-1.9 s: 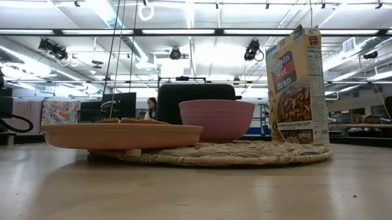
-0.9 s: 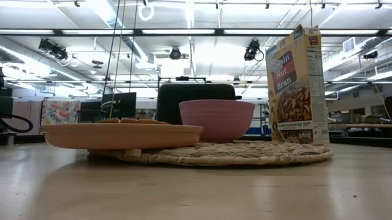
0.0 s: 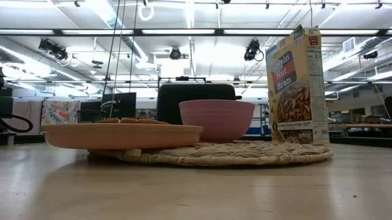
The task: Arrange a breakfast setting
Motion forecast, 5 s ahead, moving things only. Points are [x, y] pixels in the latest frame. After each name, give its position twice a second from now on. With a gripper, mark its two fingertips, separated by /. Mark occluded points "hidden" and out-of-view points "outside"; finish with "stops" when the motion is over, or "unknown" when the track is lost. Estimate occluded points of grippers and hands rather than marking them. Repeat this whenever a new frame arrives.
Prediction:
red-yellow apple: hidden [200, 0] [186, 15] [177, 46] [173, 74] [169, 102] [167, 119] [163, 117] [158, 117] stops
robot's left gripper: outside outside outside [181, 28]/[181, 28] [170, 73]/[170, 73] [174, 98]/[174, 98] [170, 102]/[171, 102] [170, 101]/[170, 101] [163, 101]/[164, 100] [162, 102]/[164, 101] [162, 100]/[166, 97]

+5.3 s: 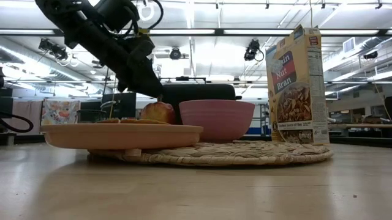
robot's left gripper: [161, 96]/[165, 93] [153, 78]/[157, 73] [153, 6]/outside outside [125, 27]/[140, 18] [135, 30]/[152, 28] [129, 65]/[145, 69] [109, 90]/[123, 95] [99, 100]/[113, 105] [97, 101]/[110, 106] [99, 105]/[108, 109]

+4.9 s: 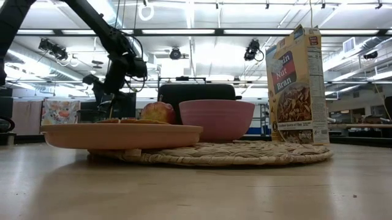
metal spoon: [100, 115] [100, 115] [100, 114] [100, 111] [101, 107] [102, 95] [106, 78] [136, 52] [166, 26] [196, 0] [203, 1]
robot's left gripper: [99, 103]/[109, 107] [99, 106]/[106, 110] [100, 107]/[104, 110] [101, 107]/[103, 108] [103, 99]/[104, 100] [101, 86]/[102, 87] [104, 65]/[105, 65] [115, 23]/[116, 23] outside outside outside
robot's right gripper: outside outside outside outside outside outside outside outside outside outside [188, 0]/outside

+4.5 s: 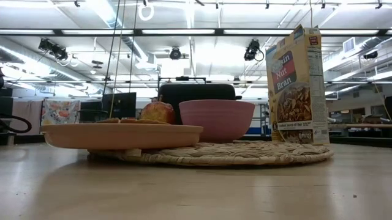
metal spoon: [196, 0] [203, 1] [209, 3] [214, 4] [214, 3] [215, 4] [230, 2] [252, 8] [277, 18] [304, 76] [300, 128]
robot's right gripper: outside [188, 0]/outside outside outside outside outside [205, 5]/[205, 5] [236, 11]/[236, 11] [287, 20]/[287, 20] [311, 74]/[312, 74] [296, 134]/[297, 134]

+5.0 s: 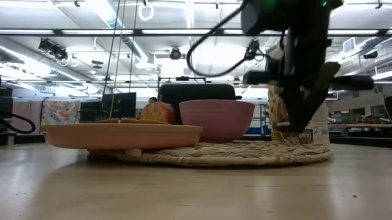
red-yellow apple: [158, 118] [158, 118] [158, 118] [158, 118] [158, 118] [152, 117] [152, 118] [155, 118] [164, 118] stops
metal spoon: [300, 128] [305, 135] [310, 142] [312, 143] [311, 144] [299, 138] [295, 142] [308, 144] [317, 143] [321, 144] [323, 144]
round woven placemat: [211, 153] [211, 153] [211, 153] [211, 153] [211, 153] [202, 151] [199, 152] [199, 153] [209, 155] [212, 156] [213, 156]
orange plate with food: [122, 135] [122, 135] [122, 135] [122, 135] [122, 135] [112, 133] [108, 134] [101, 134] stops
robot's right gripper: [296, 134]/[297, 134] [289, 142]/[291, 142] [291, 144]/[302, 143] [294, 145]/[305, 144] [300, 151]/[304, 151] [290, 141]/[293, 141] [290, 145]/[294, 145] [297, 150]/[303, 150] [319, 150]/[322, 150] [308, 143]/[315, 143] [293, 115]/[300, 116]

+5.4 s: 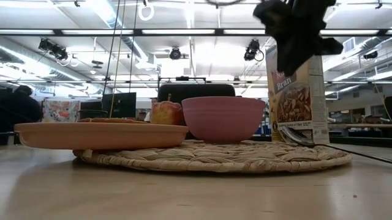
robot's right gripper: [279, 76]/[286, 79] [275, 51]/[279, 55] [257, 66]/[260, 68] [251, 58]/[253, 59] [252, 56]/[254, 57] [254, 47]/[254, 49] [289, 4]/[289, 12] outside outside outside outside

